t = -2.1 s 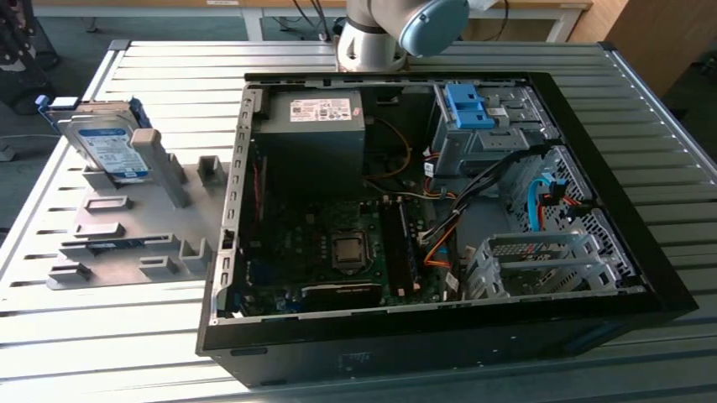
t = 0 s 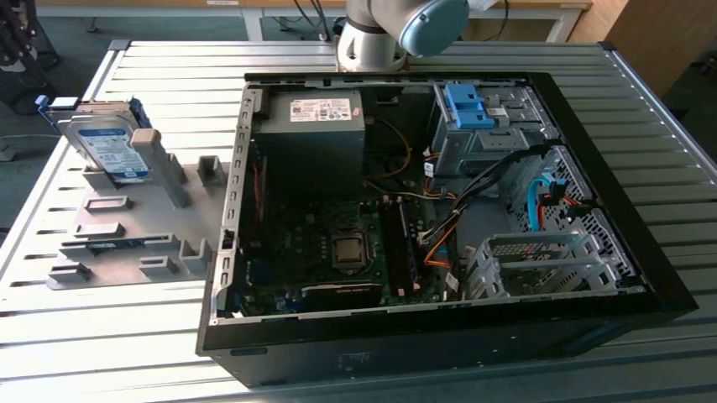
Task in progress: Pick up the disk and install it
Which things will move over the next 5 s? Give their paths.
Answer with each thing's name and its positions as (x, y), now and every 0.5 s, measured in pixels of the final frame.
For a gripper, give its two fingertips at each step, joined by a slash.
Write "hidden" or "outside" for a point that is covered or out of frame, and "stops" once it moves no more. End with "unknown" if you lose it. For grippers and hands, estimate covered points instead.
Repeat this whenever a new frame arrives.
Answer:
gripper: (44, 85)/(44, 85) (47, 85)/(46, 85) (53, 84)/(46, 91) (59, 86)/(49, 97) (63, 88)/(51, 102) (64, 86)/(49, 104) (69, 85)/(52, 106) (74, 87)/(59, 109) (75, 93)/(60, 115) stops

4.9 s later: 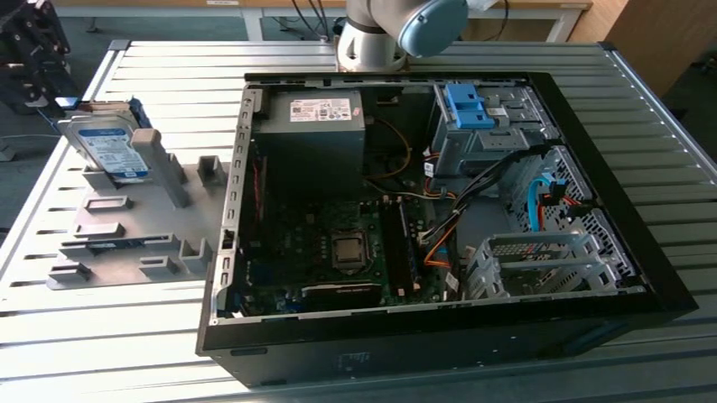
gripper: (77, 96)/(63, 118) (77, 98)/(65, 119) (80, 103)/(67, 124) (82, 107)/(70, 129) stops

